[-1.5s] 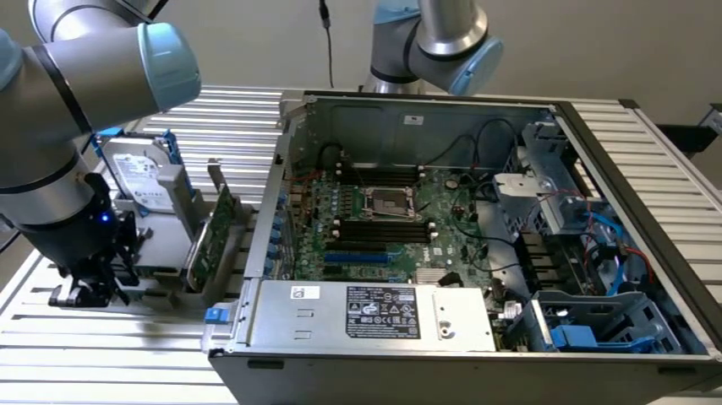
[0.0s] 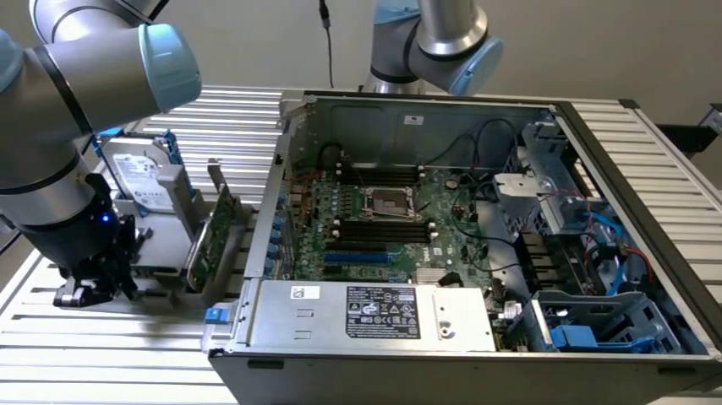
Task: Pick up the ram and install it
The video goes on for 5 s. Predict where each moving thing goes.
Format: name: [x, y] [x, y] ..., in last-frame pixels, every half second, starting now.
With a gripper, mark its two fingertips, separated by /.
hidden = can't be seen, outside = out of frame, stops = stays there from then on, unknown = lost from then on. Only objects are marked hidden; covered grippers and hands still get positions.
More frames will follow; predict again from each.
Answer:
green RAM stick: [117, 291] [117, 291] [117, 291] [117, 291] [113, 287] [106, 280] [98, 270] [97, 260] [100, 250] [106, 240] [117, 231]
gripper: [124, 294]/[120, 302] [122, 297]/[121, 299] [122, 297]/[121, 299] [122, 297]/[121, 299] [118, 292]/[117, 294] [111, 284]/[110, 286] [102, 274]/[101, 276] [98, 263]/[97, 265] [104, 252]/[102, 254] [111, 240]/[110, 243] [122, 231]/[121, 233]

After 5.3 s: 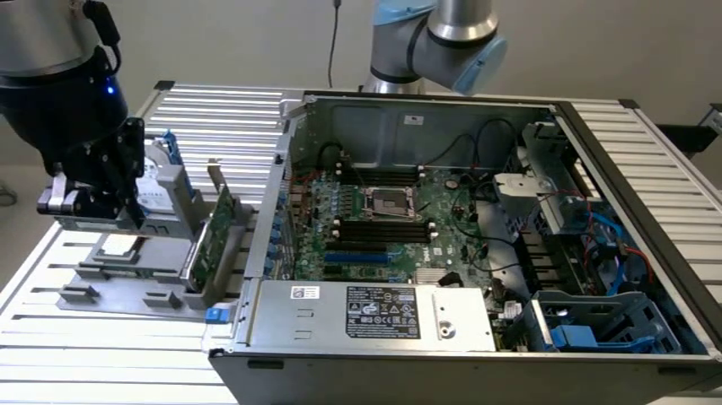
green RAM stick: [123, 225] [131, 215] [144, 208] [157, 205] [171, 204] [185, 204] [198, 204] [212, 204] [228, 203] [252, 203] [276, 202]
gripper: [128, 225]/[127, 227] [140, 214]/[138, 217] [154, 207]/[153, 209] [170, 204]/[169, 206] [184, 203]/[183, 206] [198, 203]/[197, 205] [212, 203]/[211, 205] [225, 202]/[225, 205] [243, 202]/[243, 205] [267, 201]/[267, 204] [291, 200]/[291, 202]

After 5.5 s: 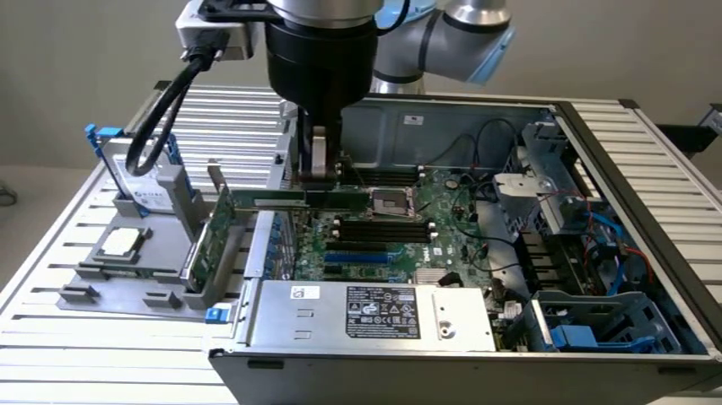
green RAM stick: [300, 200] [317, 196] [334, 193] [352, 189] [369, 185] [379, 178] [382, 173] [385, 170] [388, 169] [389, 165] [389, 162]
gripper: [314, 199]/[314, 201] [337, 197]/[338, 200] [360, 195]/[360, 197] [378, 192]/[378, 194] [386, 186]/[386, 188] [389, 177]/[390, 179] [392, 170]/[393, 172] [395, 169]/[396, 170] [397, 167]/[397, 169] [397, 164]/[397, 166] [397, 160]/[398, 161]

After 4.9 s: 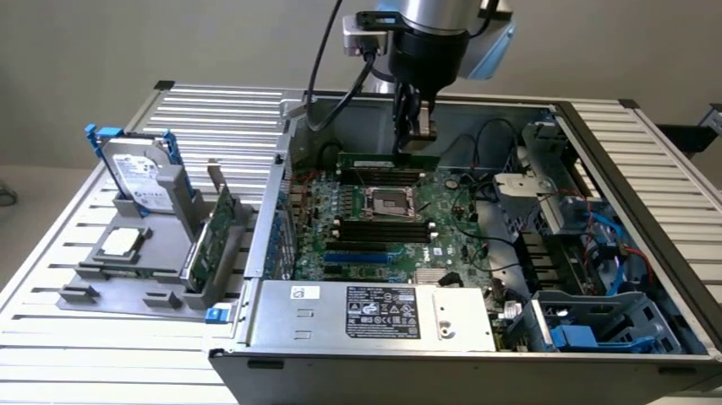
green RAM stick: [389, 162] [390, 161] [390, 160] [389, 161] [388, 162] [387, 163] [385, 169] [386, 174] [386, 180] [387, 186] [386, 193]
gripper: [397, 161]/[398, 162] [398, 159]/[399, 160] [398, 159]/[399, 160] [398, 159]/[399, 160] [398, 159]/[399, 160] [395, 162]/[396, 163] [393, 167]/[393, 169] [393, 174]/[394, 175] [395, 180]/[395, 181] [395, 186]/[395, 187] [394, 193]/[395, 194]

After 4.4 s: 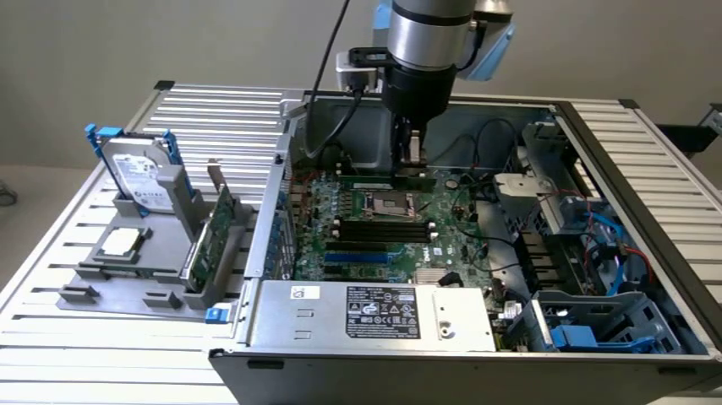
green RAM stick: [387, 185] [386, 192] [386, 199] [385, 205] [385, 211] [385, 215] [385, 219] stops
gripper: [395, 185]/[395, 186] [394, 191]/[395, 193] [394, 198]/[394, 200] [394, 205]/[394, 206] [393, 210]/[393, 212] [393, 214]/[393, 216] [393, 218]/[393, 220] stops

